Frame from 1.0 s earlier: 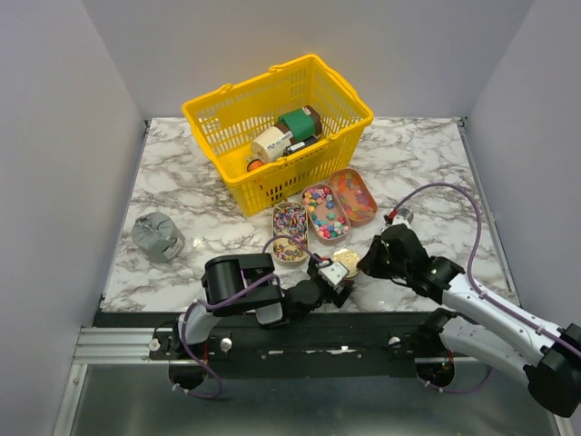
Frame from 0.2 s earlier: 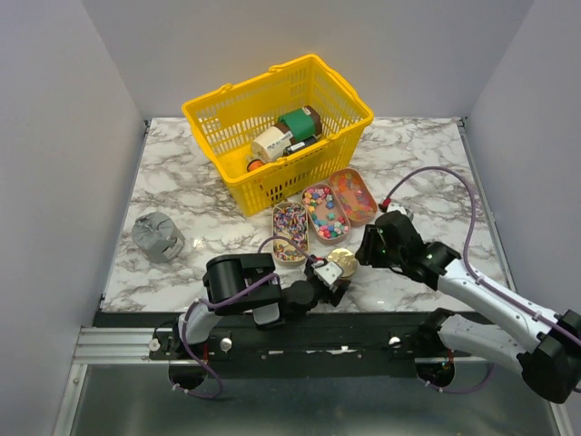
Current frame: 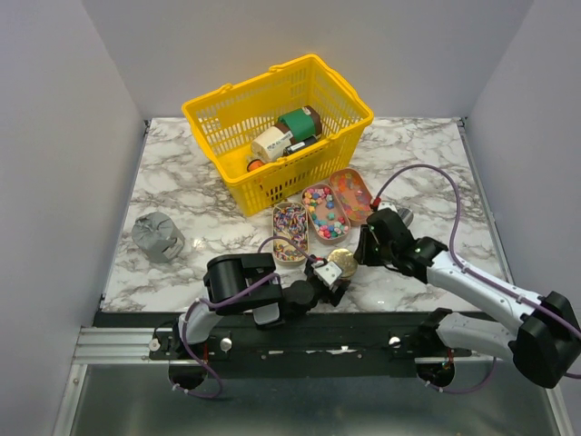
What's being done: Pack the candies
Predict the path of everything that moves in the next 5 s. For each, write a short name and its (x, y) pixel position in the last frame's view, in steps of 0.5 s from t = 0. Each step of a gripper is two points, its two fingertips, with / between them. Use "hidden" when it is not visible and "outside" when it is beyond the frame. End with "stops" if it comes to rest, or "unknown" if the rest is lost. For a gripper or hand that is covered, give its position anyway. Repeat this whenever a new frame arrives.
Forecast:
candy jar with gold lid: (341, 264) (341, 264) (341, 264) (341, 264) (341, 264) (341, 264) (347, 263) (349, 263) (349, 263) (352, 263) (356, 261)
robot's left gripper: (331, 263)/(349, 281) (331, 262)/(349, 280) (331, 262)/(350, 279) (330, 262)/(348, 280) (331, 263)/(349, 281) (331, 263)/(349, 282) (334, 260)/(353, 278) (339, 261)/(356, 279) (339, 262)/(357, 281) (339, 260)/(357, 278) (343, 258)/(362, 276)
robot's right gripper: (356, 255)/(363, 255) (349, 253)/(353, 254) (355, 262)/(355, 262) (361, 267)/(373, 267) (349, 255)/(361, 255) (349, 253)/(351, 253) (358, 266)/(359, 266) (366, 262)/(379, 266) (359, 251)/(368, 253) (361, 254)/(363, 254) (368, 260)/(369, 260)

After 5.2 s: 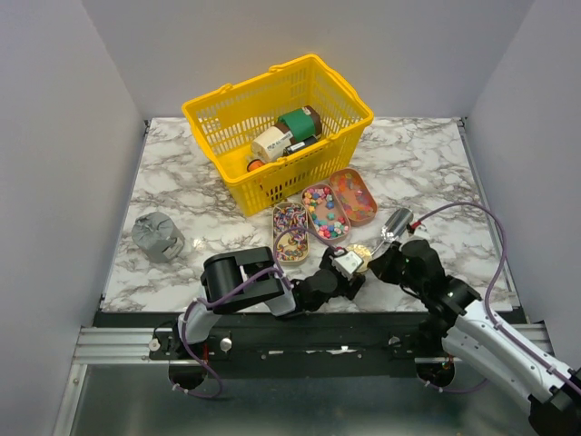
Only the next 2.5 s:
robot's left gripper: (344, 257)/(363, 275) (340, 258)/(361, 278) (330, 264)/(351, 284) (309, 248)/(338, 258) (261, 232)/(292, 233) unknown
robot's right gripper: (369, 265)/(369, 265) (363, 277)/(372, 279) (362, 276)/(372, 277) (367, 259)/(386, 262) (370, 258)/(389, 260) unknown

